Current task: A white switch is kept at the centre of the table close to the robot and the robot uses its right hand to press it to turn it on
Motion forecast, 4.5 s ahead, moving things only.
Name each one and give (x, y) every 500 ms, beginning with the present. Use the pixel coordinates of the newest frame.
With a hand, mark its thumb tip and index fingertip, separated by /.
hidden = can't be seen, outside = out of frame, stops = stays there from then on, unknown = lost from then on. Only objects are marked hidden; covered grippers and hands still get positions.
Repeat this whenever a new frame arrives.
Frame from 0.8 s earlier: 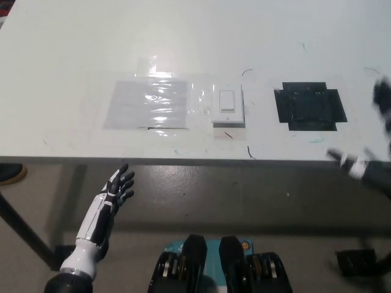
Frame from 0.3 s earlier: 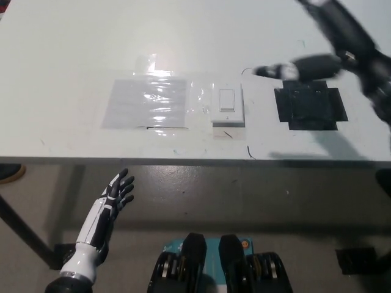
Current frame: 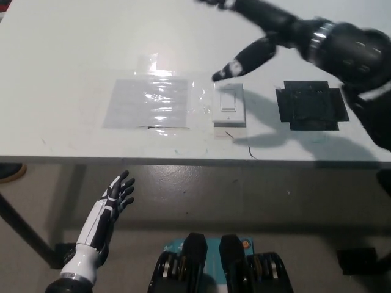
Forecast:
left robot hand: (119, 181)/(127, 172) (121, 179)/(130, 169) (123, 180)/(130, 168) (125, 179)/(130, 167) (126, 177)/(131, 165) (126, 176)/(131, 165) (126, 177)/(131, 165) (126, 177)/(131, 165) (126, 174)/(131, 162) (126, 172)/(131, 159)
right robot hand: (213, 79)/(195, 0) (226, 115)/(195, 60) (233, 131)/(202, 80) (239, 145)/(208, 97) (242, 152)/(210, 106) (244, 130)/(216, 77) (254, 98)/(238, 28) (284, 178)/(290, 98) (299, 232)/(324, 161) (301, 228)/(332, 170)

